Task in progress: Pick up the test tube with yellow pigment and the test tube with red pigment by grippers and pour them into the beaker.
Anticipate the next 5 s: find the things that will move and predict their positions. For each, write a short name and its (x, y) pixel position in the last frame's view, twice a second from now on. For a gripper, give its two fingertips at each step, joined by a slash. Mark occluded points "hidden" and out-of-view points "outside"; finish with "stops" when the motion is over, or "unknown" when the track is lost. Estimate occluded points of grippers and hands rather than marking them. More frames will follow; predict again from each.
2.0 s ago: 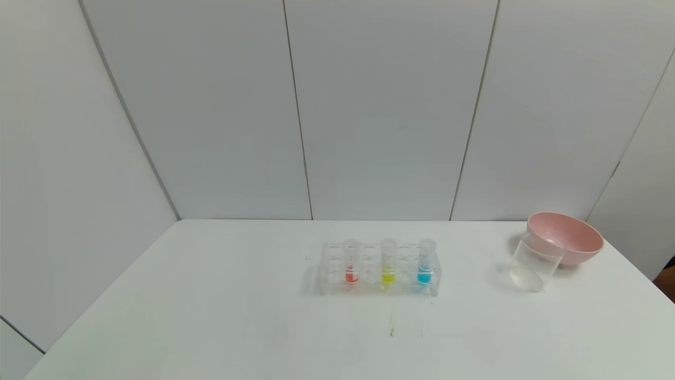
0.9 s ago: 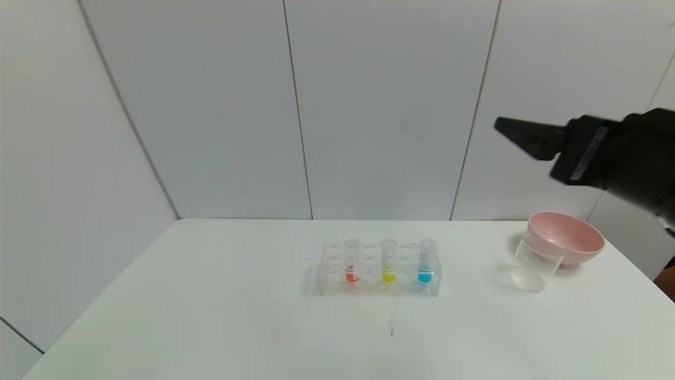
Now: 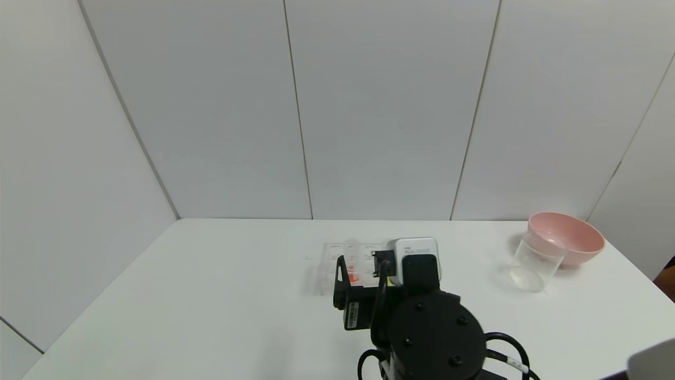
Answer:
test tube with red pigment: (351, 263) (351, 263) (351, 263) hidden hidden hidden hidden (510, 181) (617, 194) (633, 204) (612, 208)
robot's right gripper: (344, 260)/(408, 258) (328, 269)/(383, 268) (333, 256)/(380, 255) (340, 253)/(365, 253) (344, 253)/(357, 253) (341, 234)/(354, 233) (369, 186)/(384, 186) (497, 172)/(512, 172) (606, 186)/(621, 184) (625, 205)/(639, 198) (597, 208)/(608, 198)

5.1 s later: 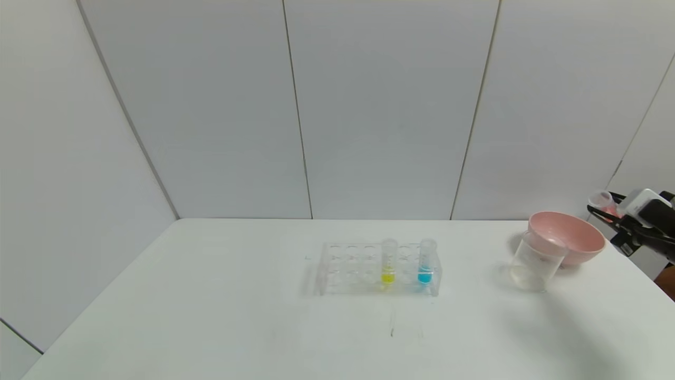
test tube with red pigment: (610, 209) (599, 212) (593, 216) (590, 216) (589, 214) (591, 210) (592, 193) (590, 177) (585, 189) (580, 225) (570, 242)
robot's right gripper: (594, 208)/(605, 198) (584, 214)/(592, 203) (584, 219)/(590, 207) (577, 220)/(581, 209) (578, 218)/(581, 207) (582, 215)/(584, 203) (581, 208)/(585, 196) (576, 152)/(589, 145) (576, 181)/(589, 180) (572, 214)/(589, 213) (565, 207)/(600, 205)

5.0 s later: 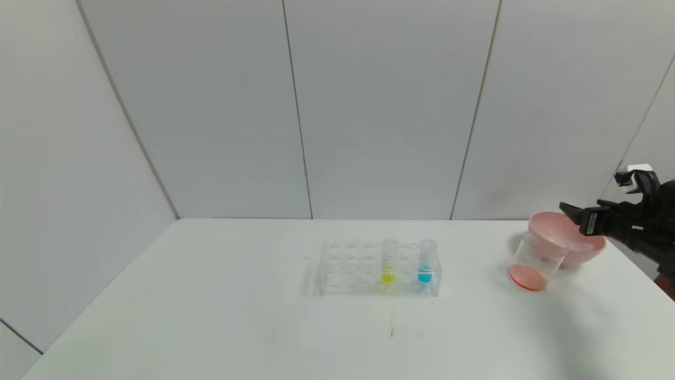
test tube with yellow pigment: (389, 263) (389, 263) (389, 263) (389, 263) (389, 263) (389, 263) (389, 263) (389, 263) hidden (387, 224) (431, 214)
robot's right gripper: (565, 207)/(600, 205) (580, 151)/(626, 152) (535, 185)/(584, 187) (496, 268)/(551, 263) (423, 305)/(480, 291) (374, 282)/(427, 273) (363, 266)/(411, 261) (369, 260)/(401, 257) (377, 258)/(389, 257) (377, 239)/(390, 238) (389, 199)/(403, 199)

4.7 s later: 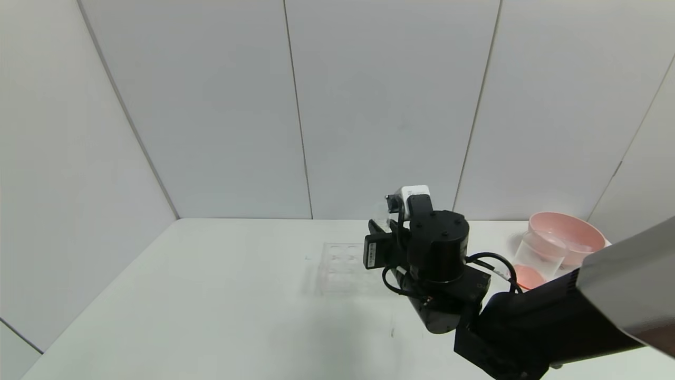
test tube with yellow pigment: (387, 224) (470, 206) (552, 187) (610, 181) (615, 200) (599, 219) (593, 225) (588, 217) (587, 213) (588, 209) (590, 203)
robot's right gripper: (377, 223)/(390, 222) (425, 179)/(439, 180) (535, 159)/(551, 160) (617, 175)/(633, 173) (604, 200)/(618, 192) (591, 225)/(602, 215) (589, 232)/(597, 220) (581, 224)/(587, 212) (578, 217)/(581, 204) (583, 216)/(586, 203) (585, 212)/(589, 200)

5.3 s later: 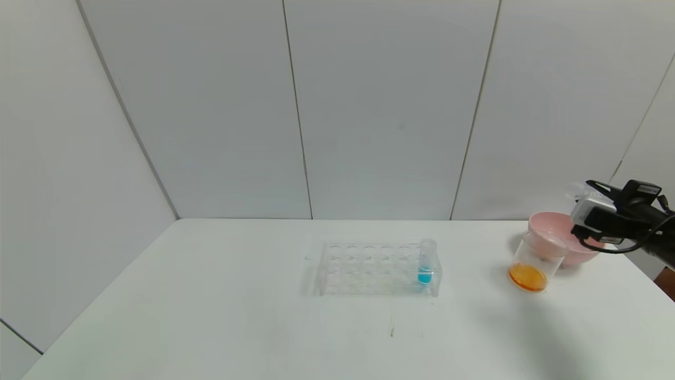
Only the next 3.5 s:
test tube with yellow pigment: (591, 197) (586, 195) (577, 209) (567, 224) (559, 236) stops
robot's right gripper: (582, 199)/(590, 187) (573, 193)/(586, 186) (560, 207)/(583, 204) (558, 201)/(597, 196) (638, 116)/outside outside stops

